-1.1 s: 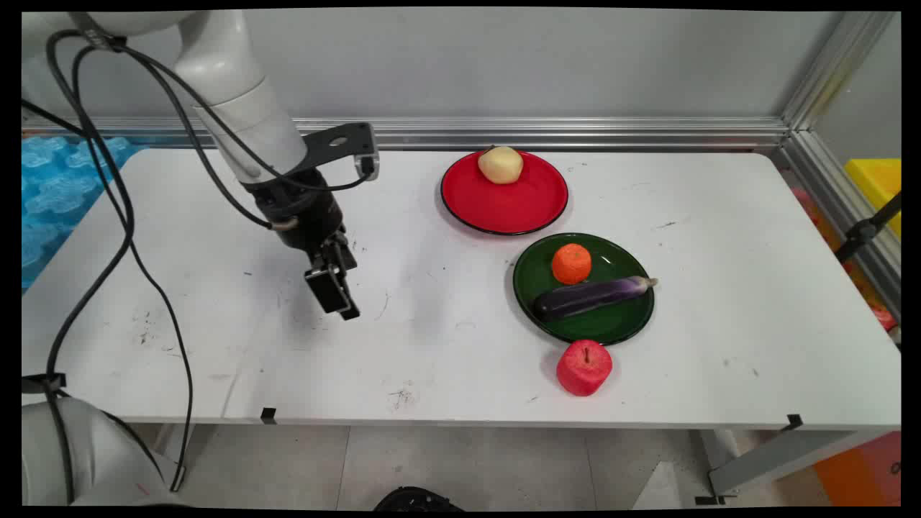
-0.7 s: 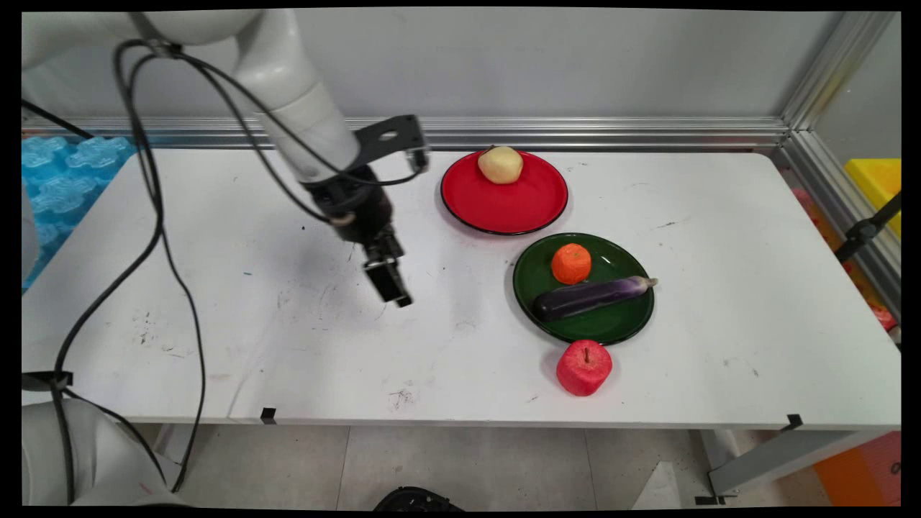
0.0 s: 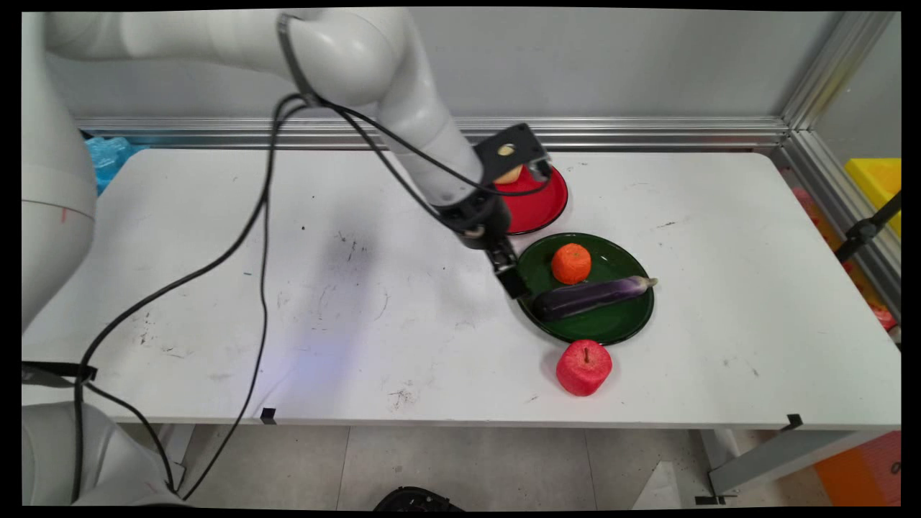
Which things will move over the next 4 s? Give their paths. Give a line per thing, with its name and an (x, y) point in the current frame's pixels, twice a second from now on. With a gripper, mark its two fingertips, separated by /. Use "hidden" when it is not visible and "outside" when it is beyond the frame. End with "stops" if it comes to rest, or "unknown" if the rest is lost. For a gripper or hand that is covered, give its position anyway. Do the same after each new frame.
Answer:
purple eggplant: (590, 298) (590, 298) (590, 298) (589, 293) (580, 281) (530, 270) (468, 263) (444, 258) (426, 254)
robot gripper: (525, 299)/(517, 294) (566, 314)/(558, 297) (566, 315)/(557, 292) (566, 311)/(558, 293) (555, 298)/(548, 281) (502, 286)/(496, 270) (438, 277)/(434, 262) (414, 273)/(412, 256) (397, 269)/(396, 252)

